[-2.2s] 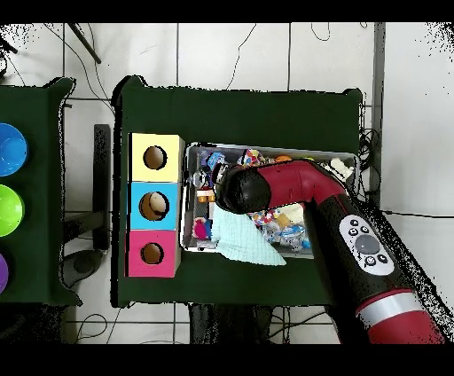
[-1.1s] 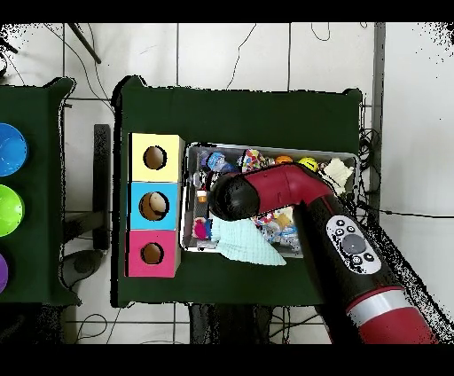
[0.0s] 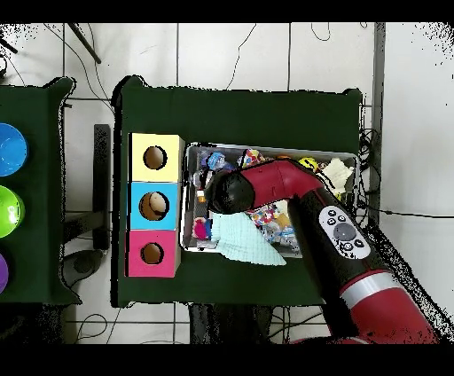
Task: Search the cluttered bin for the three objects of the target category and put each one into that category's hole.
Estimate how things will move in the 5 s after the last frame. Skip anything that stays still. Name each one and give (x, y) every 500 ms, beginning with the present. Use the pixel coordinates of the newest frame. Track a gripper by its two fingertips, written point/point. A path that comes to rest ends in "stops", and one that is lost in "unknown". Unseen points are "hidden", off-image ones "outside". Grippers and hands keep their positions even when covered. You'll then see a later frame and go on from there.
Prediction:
green plastic bowl: (1, 211) (6, 215) (14, 212) (24, 205) stops

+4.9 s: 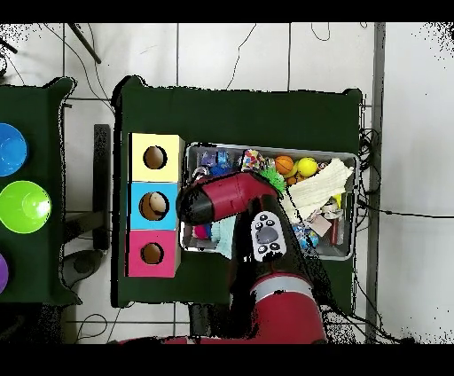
gripper: (213, 178)/(226, 183) (198, 188)/(210, 194) (197, 205)/(207, 214) (206, 230)/(215, 240) (223, 250)/(231, 262) (228, 248)/(235, 260) (232, 226)/(240, 238) (233, 204)/(241, 216) (234, 193)/(243, 204) (238, 178)/(247, 190) (242, 165)/(250, 176)

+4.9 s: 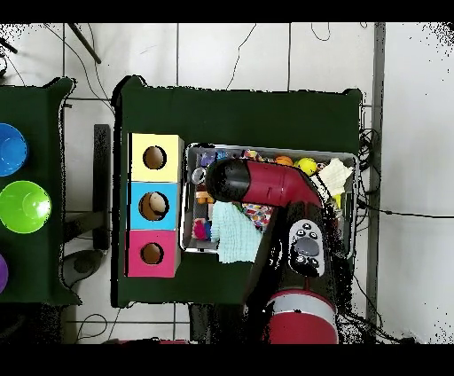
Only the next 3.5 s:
gripper: (242, 168)/(251, 179) (239, 155)/(247, 166) (223, 153)/(232, 164) (206, 155)/(214, 166) (201, 157)/(209, 167) (202, 157)/(211, 168) (203, 157)/(211, 168) (210, 161)/(213, 164)

